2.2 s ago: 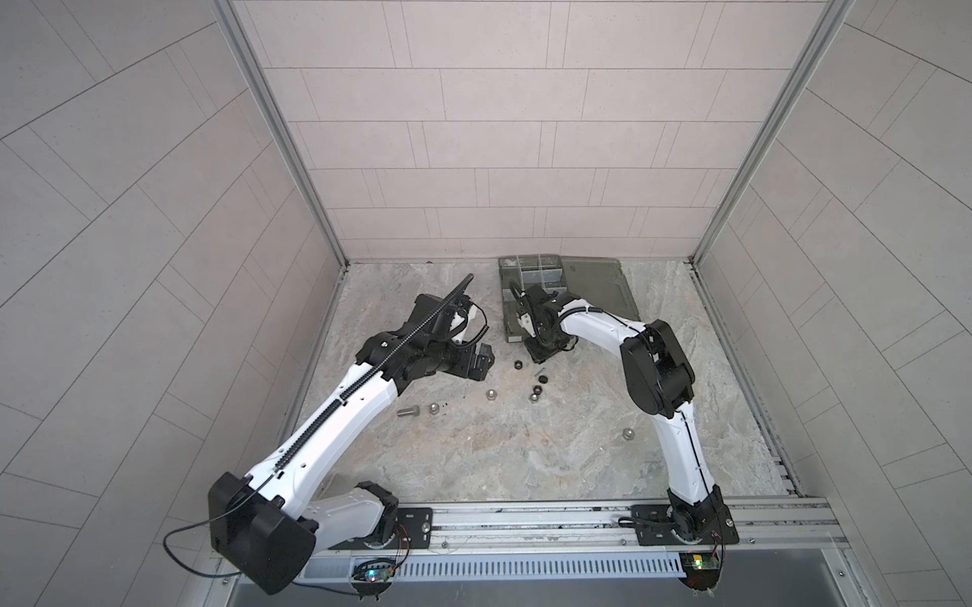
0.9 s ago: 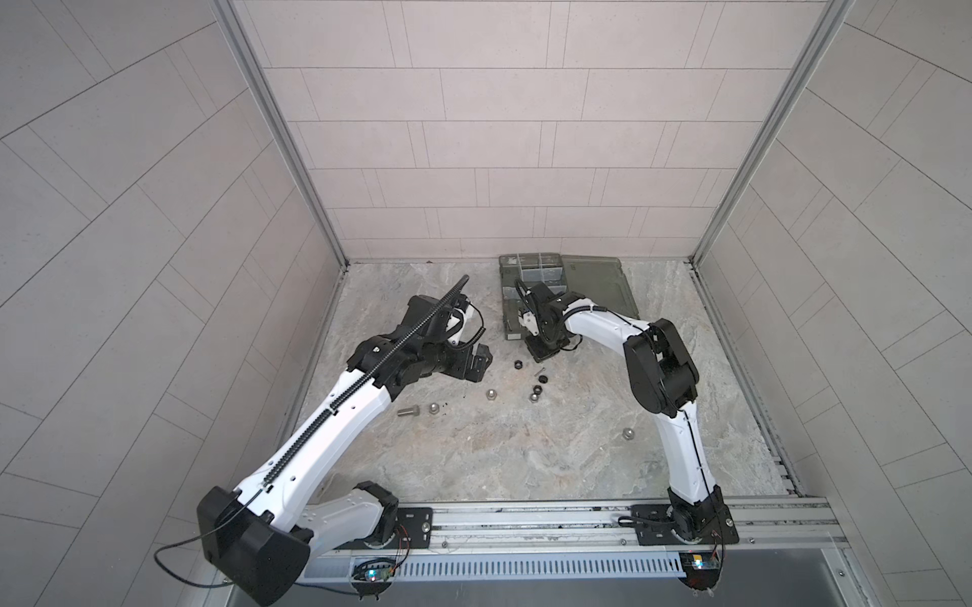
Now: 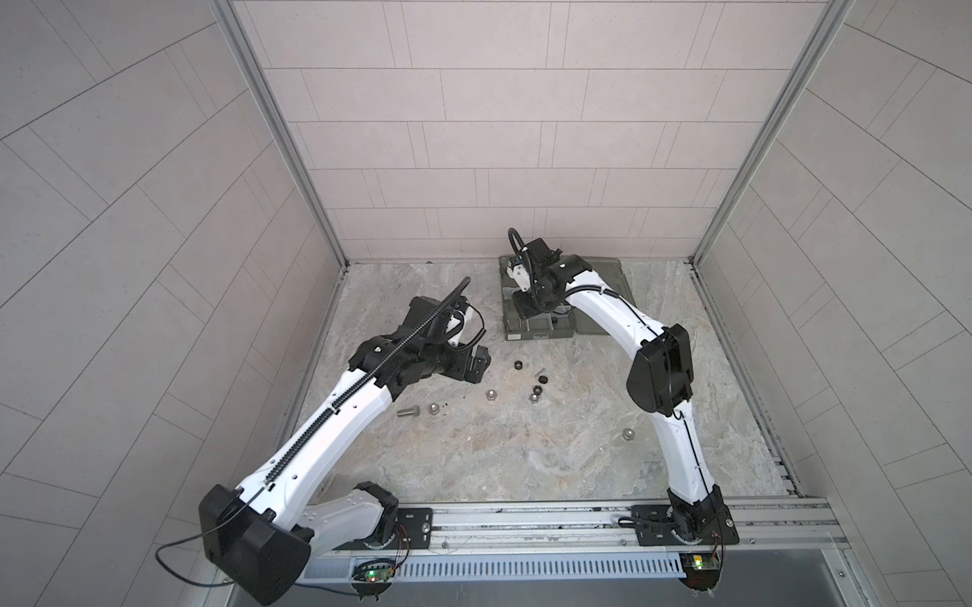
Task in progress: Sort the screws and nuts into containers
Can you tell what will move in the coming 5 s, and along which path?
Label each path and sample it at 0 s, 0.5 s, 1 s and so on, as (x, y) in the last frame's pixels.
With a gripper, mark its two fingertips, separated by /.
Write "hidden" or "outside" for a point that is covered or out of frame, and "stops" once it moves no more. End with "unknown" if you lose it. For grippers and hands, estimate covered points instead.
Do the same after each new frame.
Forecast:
grey compartment box with open lid: (566, 297) (566, 297) (566, 297) (565, 299) (560, 303) (551, 312) stops
left gripper: (478, 379)/(489, 360) (479, 379)/(488, 361) (478, 381)/(488, 362) (474, 387)/(484, 367) (469, 395)/(480, 373) (460, 405)/(473, 381) (457, 410)/(469, 386) (463, 404)/(475, 382) (469, 398)/(481, 376) stops
right gripper: (522, 319)/(516, 310) (513, 322)/(508, 312) (519, 321)/(513, 309) (524, 325)/(518, 313) (525, 340)/(519, 331) (508, 346)/(501, 337) (507, 350)/(501, 339) (521, 365)/(515, 351) (516, 374)/(511, 360) stops

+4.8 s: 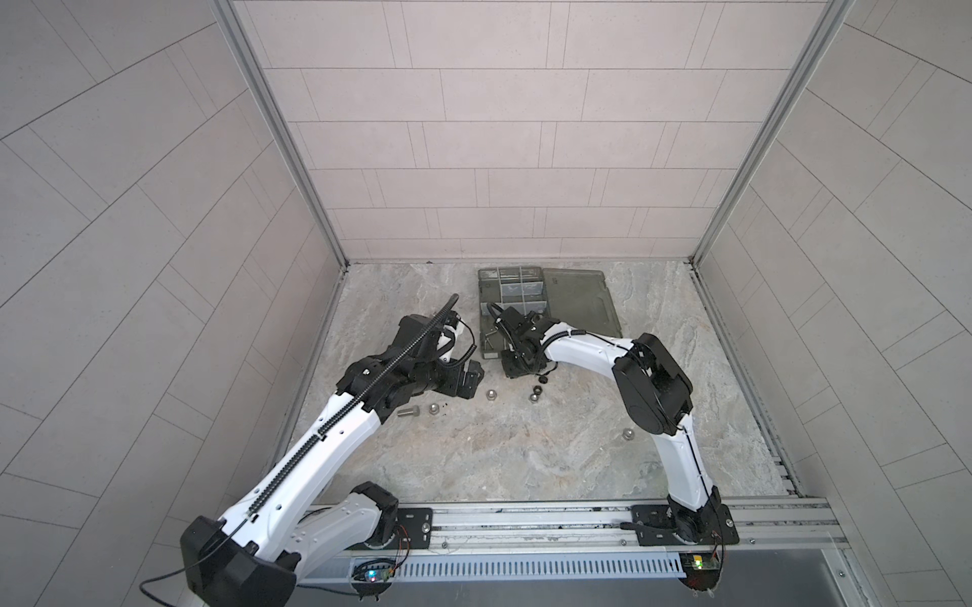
left gripper: (471, 395)/(483, 373) (471, 395)/(483, 373) (474, 390)/(485, 370) (482, 378)/(491, 360) (488, 372)/(497, 355) (486, 372)/(495, 354) (481, 384)/(492, 366) stops
right gripper: (510, 375)/(506, 364) (510, 373)/(507, 364) (519, 351)/(515, 341) (532, 338)/(528, 329) (536, 337)/(533, 328) (538, 340)/(533, 328) (548, 370)/(544, 357) (546, 377)/(541, 364) (543, 384)/(538, 370) stops

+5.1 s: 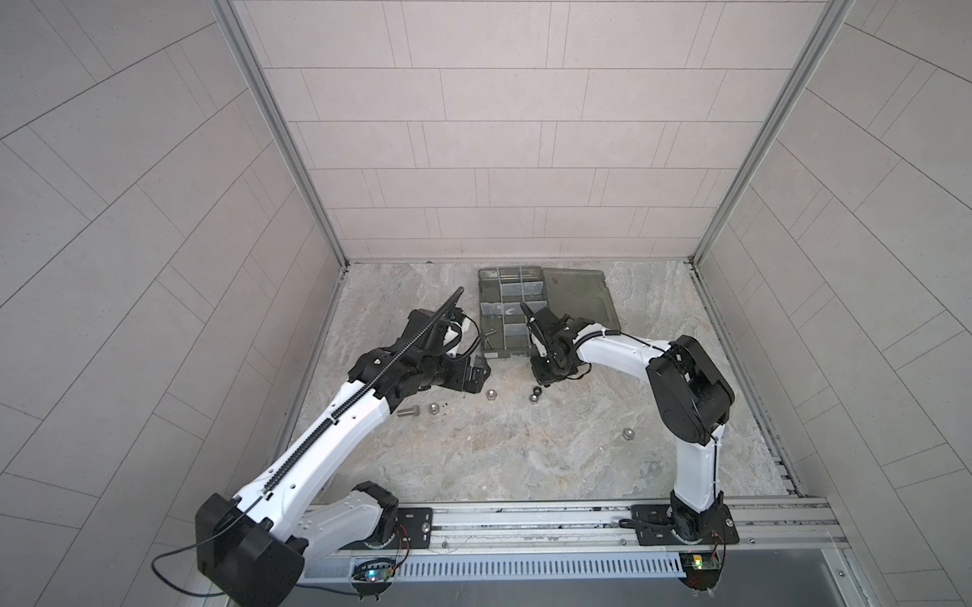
left gripper: (478, 390)/(489, 370) (480, 387)/(490, 368) (483, 379)/(492, 361) (491, 369)/(498, 352) (494, 375)/(503, 360) (483, 390)/(496, 371) (479, 398)/(494, 376) stops
right gripper: (541, 382)/(536, 373) (538, 363)/(534, 354) (532, 337)/(528, 328) (535, 340)/(530, 329) (556, 366)/(551, 354) (543, 377)/(539, 365) stops

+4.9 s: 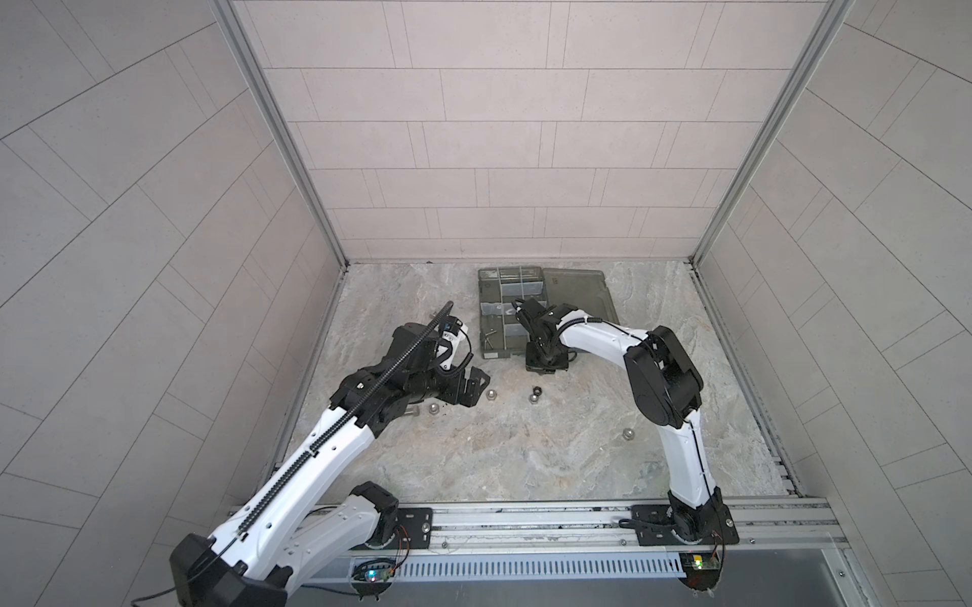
left gripper: (474, 404)/(489, 379) (476, 399)/(490, 378) (479, 395)/(491, 375) (480, 388)/(491, 370) (479, 385)/(489, 368) (480, 379)/(489, 363) (489, 381)/(498, 366) (506, 388)/(515, 372) (500, 387)/(509, 370) (491, 387)/(501, 369) (489, 387)/(498, 369)
right gripper: (541, 372)/(533, 367) (544, 365)/(537, 362) (530, 348)/(523, 342) (504, 332)/(498, 325) (496, 335)/(490, 326) (510, 328)/(506, 317) (555, 363)/(550, 350) (575, 390)/(570, 375) (551, 384)/(546, 371) (537, 390)/(532, 377) (535, 390)/(530, 378)

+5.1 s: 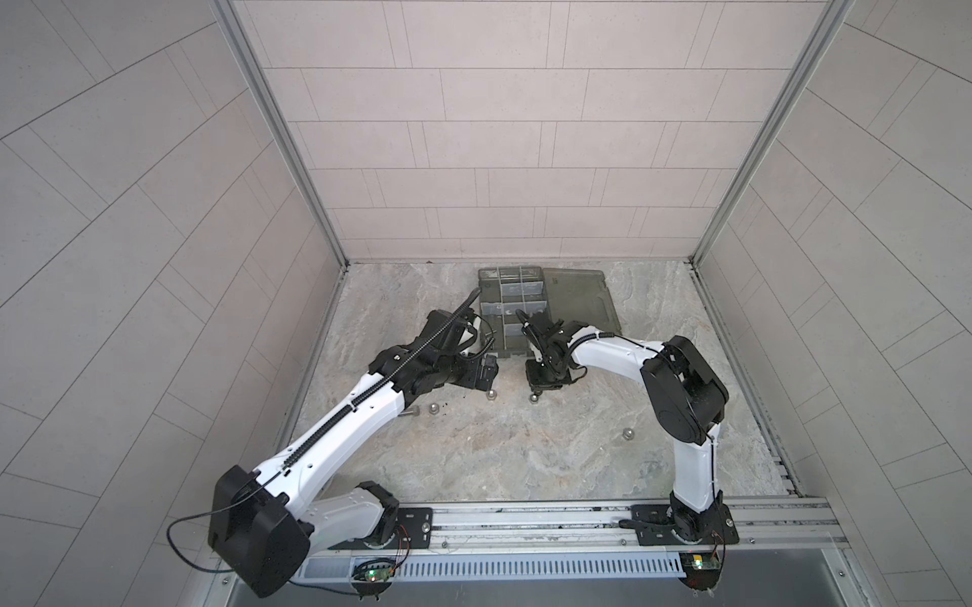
black nut: (536, 390) (536, 390) (536, 390) (536, 390) hidden hidden hidden hidden (536, 343) stops
right gripper: (535, 390)/(530, 378) (535, 392)/(528, 379) (536, 392)/(530, 381) (536, 392)/(532, 382) (537, 370)/(533, 361) (537, 348)/(534, 339) (536, 337)/(532, 328) (536, 340)/(532, 329) (538, 332)/(533, 320) (578, 362)/(574, 348) (609, 409)/(605, 394)

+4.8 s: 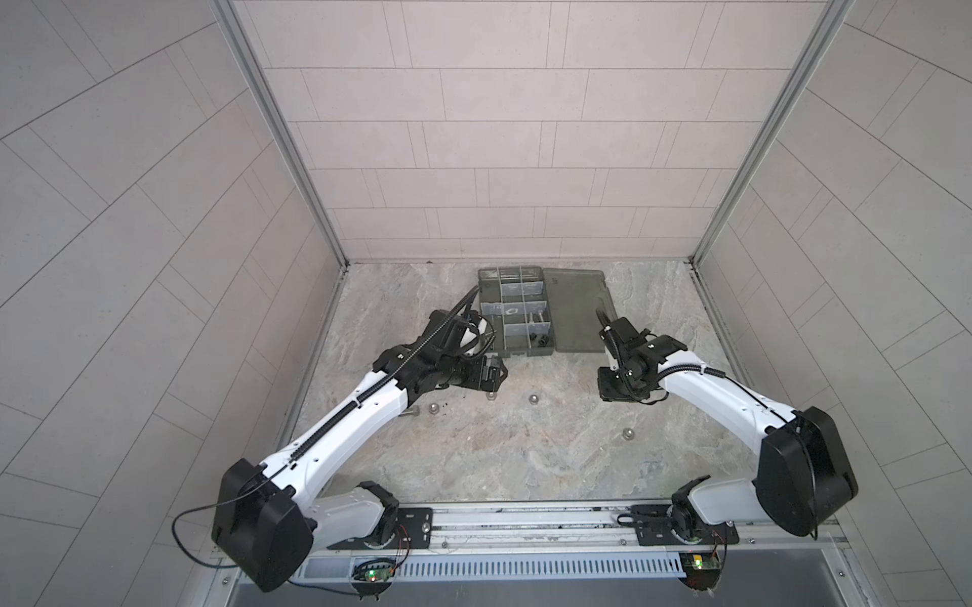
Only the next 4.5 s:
silver nut: (627, 434) (627, 434) (627, 434) (627, 434) (627, 434) (622, 419) (608, 399) (559, 361) (521, 335) (517, 340)
left gripper: (497, 388)/(506, 372) (501, 402)/(512, 384) (501, 401)/(512, 384) (501, 401)/(512, 384) (501, 401)/(512, 384) (499, 400)/(510, 382) (497, 396)/(507, 378) (489, 381)/(499, 363) (484, 370)/(493, 354) (483, 372)/(492, 355)
right gripper: (604, 399)/(600, 384) (615, 423)/(612, 408) (620, 430)/(617, 416) (623, 434)/(619, 421) (624, 434)/(620, 423) (619, 418)/(615, 407) (606, 398)/(602, 387) (559, 360)/(554, 351) (521, 334)/(517, 325) (523, 338)/(517, 326)

